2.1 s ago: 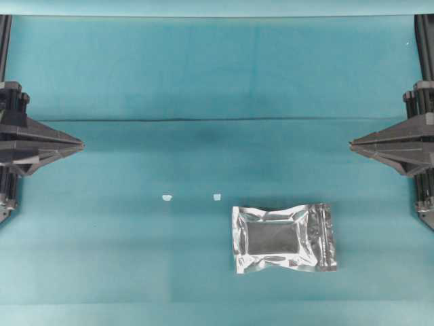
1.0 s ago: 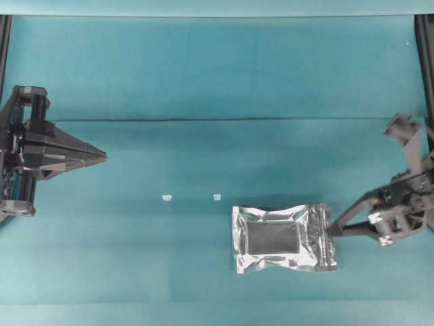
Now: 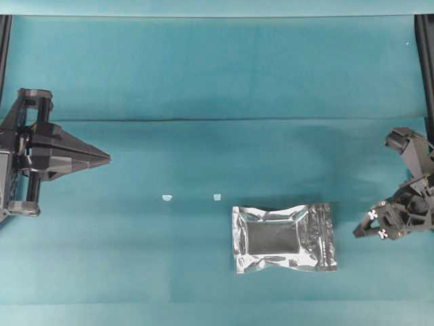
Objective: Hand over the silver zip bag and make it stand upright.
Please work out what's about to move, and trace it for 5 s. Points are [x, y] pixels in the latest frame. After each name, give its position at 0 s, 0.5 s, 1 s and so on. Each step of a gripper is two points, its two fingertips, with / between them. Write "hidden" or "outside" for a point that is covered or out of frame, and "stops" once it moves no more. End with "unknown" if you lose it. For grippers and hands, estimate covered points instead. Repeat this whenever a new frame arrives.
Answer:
silver zip bag: [284, 238] [284, 238] [284, 238] [284, 238] [284, 238] [284, 238] [284, 238] [285, 238] [285, 236] [286, 222] [283, 208]
robot's right gripper: [359, 233]/[361, 232] [344, 223]/[362, 216] [341, 225]/[360, 221] [329, 223]/[348, 219] [319, 229]/[340, 224] [314, 229]/[336, 224] [308, 233]/[330, 227] [320, 232]/[322, 231] [320, 233]/[322, 232] [315, 226]/[316, 224] [307, 192]/[307, 189]

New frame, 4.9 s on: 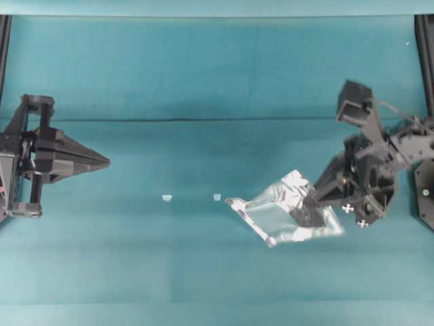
silver zip bag: [286, 211] [270, 197] [250, 182] [233, 183] [226, 185] stops
robot's left gripper: [112, 162]/[112, 162] [113, 162]/[113, 162] [114, 163]/[114, 163] [117, 164]/[117, 164] [116, 165]/[116, 165] [116, 167]/[116, 167] [129, 173]/[129, 173] [154, 148]/[154, 191] [184, 154]/[187, 194] [212, 157]/[216, 195] [230, 161]/[234, 199]
robot's right gripper: [308, 200]/[309, 197] [289, 183]/[289, 180] [256, 166]/[256, 162] [233, 168]/[233, 164] [225, 171]/[225, 167] [225, 172]/[225, 168] [224, 174]/[224, 169] stops

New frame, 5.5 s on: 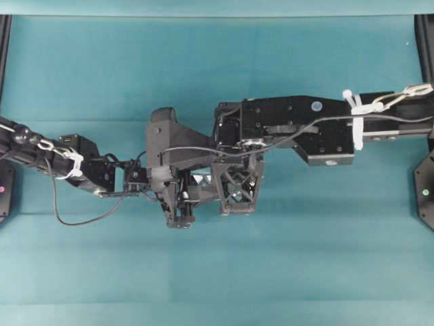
robot's right gripper: [224, 175]/[224, 171] [223, 175]/[222, 171] [223, 202]/[221, 155] [226, 189]/[229, 139] [246, 185]/[250, 133] [275, 183]/[279, 132] [295, 179]/[299, 127] stops

